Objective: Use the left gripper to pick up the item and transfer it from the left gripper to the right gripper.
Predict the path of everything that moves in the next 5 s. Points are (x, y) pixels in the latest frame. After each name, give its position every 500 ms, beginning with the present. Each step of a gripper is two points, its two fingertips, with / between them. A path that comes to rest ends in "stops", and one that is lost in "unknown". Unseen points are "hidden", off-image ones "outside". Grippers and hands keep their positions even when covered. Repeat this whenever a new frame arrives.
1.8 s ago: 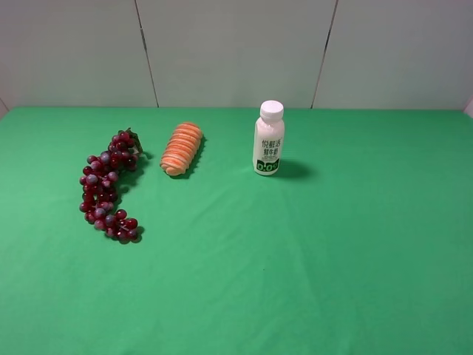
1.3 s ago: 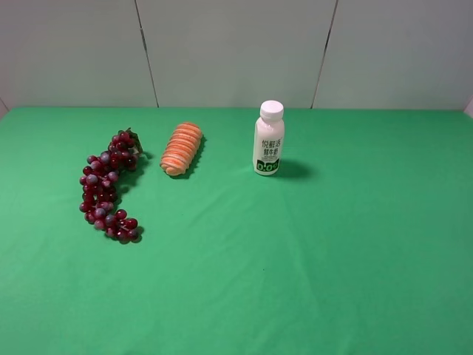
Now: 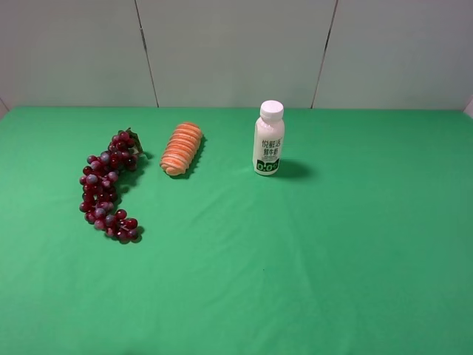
bunch of red grapes: (108, 185) (108, 185) (108, 185) (108, 185) (108, 185) (108, 185) (108, 185) (108, 187) (109, 186) (110, 176) (93, 170)
left gripper: outside outside (0, 216)/(47, 203) (21, 219)/(75, 207) (48, 223)/(109, 212) (67, 223)/(125, 213) (79, 227)/(129, 218) (90, 224)/(117, 220) (96, 222)/(113, 219) (92, 203)/(109, 197) (66, 173)/(83, 164)

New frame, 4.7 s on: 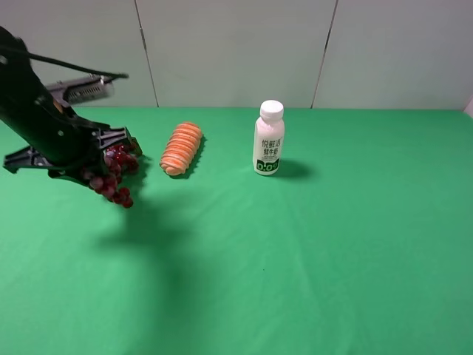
bunch of red grapes: (110, 169) (80, 171) (63, 160) (74, 156) (95, 154) (132, 142) (181, 145) (230, 149) (236, 138) stops
left gripper: (89, 186)/(104, 179) (48, 162)/(67, 152) (35, 135)/(55, 126) (51, 131)/(70, 124) (71, 130)/(89, 128) (111, 112)/(128, 110) (164, 113)/(178, 114) (217, 113)/(229, 118) (228, 113)/(239, 119) stops
right gripper: outside outside outside outside outside (444, 156)/(466, 134) (395, 154)/(430, 129) (347, 152)/(394, 124) (292, 168)/(338, 134) (247, 187)/(289, 147) (231, 173)/(266, 138)

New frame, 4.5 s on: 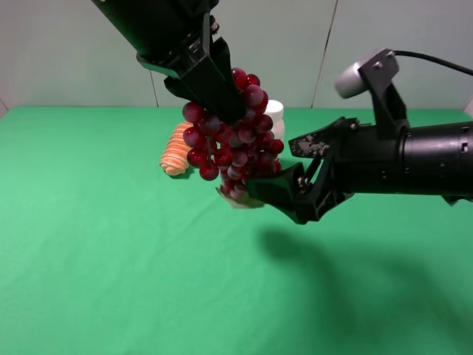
bunch of red grapes: (236, 138) (235, 141) (234, 144) (237, 145) (239, 146) (240, 150) (240, 155) stops
left gripper: (228, 113)/(239, 120) (228, 113)/(239, 120) (228, 113)/(239, 120) (227, 113)/(239, 120) (227, 113)/(239, 120) (205, 116)/(213, 131) (183, 118)/(188, 142) (87, 29)/(100, 50) outside outside outside
right gripper: (248, 187)/(290, 147) (232, 174)/(267, 138) (216, 160)/(244, 129) (214, 156)/(235, 132) (216, 155)/(231, 138) stops

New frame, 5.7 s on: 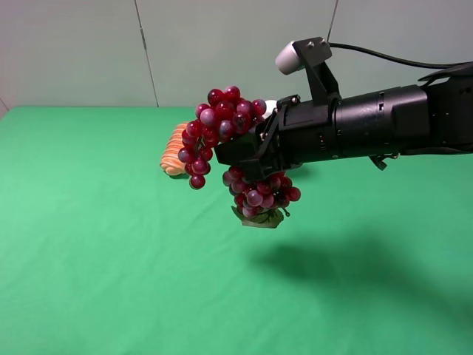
bunch of red grapes: (239, 155) (248, 158) (274, 162) (315, 173) (359, 200) (362, 220) (358, 233) stops
right gripper: (216, 153)/(231, 138) (226, 155)/(240, 140) (251, 159)/(265, 145) (290, 169)/(304, 156) (331, 195)/(345, 181) (333, 218)/(348, 203) (327, 238)/(349, 216) (323, 232)/(360, 201) (324, 215)/(361, 189) outside outside

